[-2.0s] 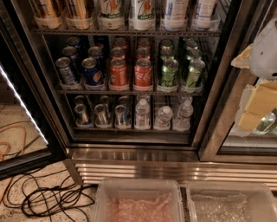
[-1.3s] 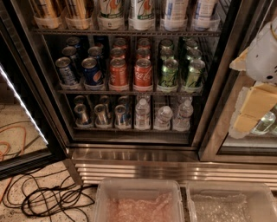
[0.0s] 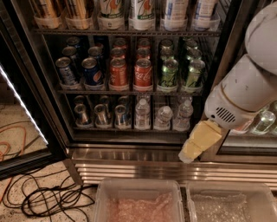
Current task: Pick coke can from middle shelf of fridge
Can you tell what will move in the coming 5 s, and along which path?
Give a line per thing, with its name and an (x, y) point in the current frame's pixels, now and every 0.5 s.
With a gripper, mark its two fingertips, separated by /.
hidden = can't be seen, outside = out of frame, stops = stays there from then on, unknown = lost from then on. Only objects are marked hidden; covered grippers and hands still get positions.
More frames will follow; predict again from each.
robot gripper: (184, 160)/(221, 91) (167, 152)/(209, 90) (153, 137)/(199, 82) (152, 137)/(199, 82) (148, 137)/(197, 85) (136, 124)/(185, 80) (128, 115)/(177, 75) (126, 113)/(176, 76) (119, 108)/(171, 76) (115, 103)/(167, 76) (112, 98)/(164, 77)

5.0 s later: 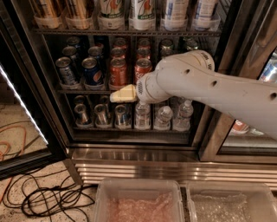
robot gripper: (112, 98)/(164, 77) (113, 95)/(164, 76) (114, 91)/(164, 76) (117, 89)/(163, 76) (120, 87)/(160, 76) (124, 83)/(158, 74) (127, 80)/(156, 72) (127, 77)/(156, 70) (129, 75)/(156, 69) (130, 72)/(156, 67) (130, 72)/(156, 67)

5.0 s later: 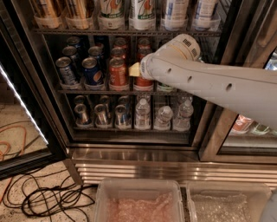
red coke can: (144, 74) (144, 74) (144, 74) (146, 74) (150, 76) (150, 78) (149, 81) (141, 95) (129, 119) (124, 142) (126, 161)
robot gripper: (130, 72)/(156, 67) (132, 72)/(153, 67) (133, 72)/(152, 69) (136, 72)/(155, 70) (141, 72)/(159, 73) (141, 73)/(159, 76) (142, 74)/(159, 78) (133, 88)/(151, 91) (120, 109)/(140, 113) (115, 133)/(136, 136) (116, 150)/(138, 154)

